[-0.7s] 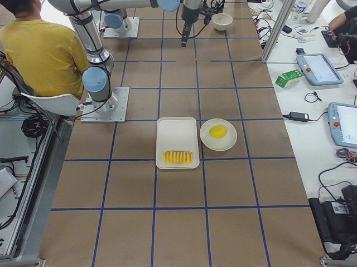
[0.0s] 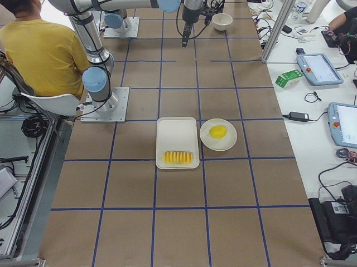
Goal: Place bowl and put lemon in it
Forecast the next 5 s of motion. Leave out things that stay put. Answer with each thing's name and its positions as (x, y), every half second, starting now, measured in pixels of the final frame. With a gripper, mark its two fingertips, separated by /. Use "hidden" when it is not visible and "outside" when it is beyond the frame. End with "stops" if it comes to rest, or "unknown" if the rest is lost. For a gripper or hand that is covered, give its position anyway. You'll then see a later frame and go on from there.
white bowl: (222, 22) (222, 22) (222, 22) (222, 22) (222, 22) (219, 23) (216, 24) (211, 30) (204, 42) (197, 53) (196, 54)
yellow lemon: (218, 132) (218, 132) (218, 132) (218, 132) (218, 132) (217, 131) (216, 129) (215, 118) (212, 93) (210, 68) (206, 58)
left gripper (near arm): (184, 47)/(185, 43) (195, 63)/(195, 60) (204, 84)/(204, 80) (214, 108)/(212, 103) (223, 132)/(221, 125) (223, 134)/(220, 127) (222, 133)/(219, 127) (219, 122)/(218, 116) (216, 97)/(215, 91) (213, 72)/(212, 66) (208, 62)/(208, 56)

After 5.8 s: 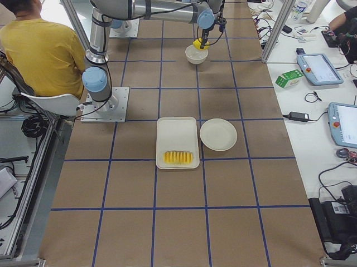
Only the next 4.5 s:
yellow lemon: (201, 44) (199, 47) (197, 49) (196, 52) (196, 53) stops
left gripper (near arm): (202, 48)/(202, 42) (201, 50)/(201, 45) (199, 53)/(200, 47) (198, 56)/(199, 50) (197, 57)/(198, 51) (197, 58)/(198, 52) (199, 56)/(199, 51) (201, 54)/(201, 50) (197, 53)/(197, 49) (189, 52)/(189, 48)

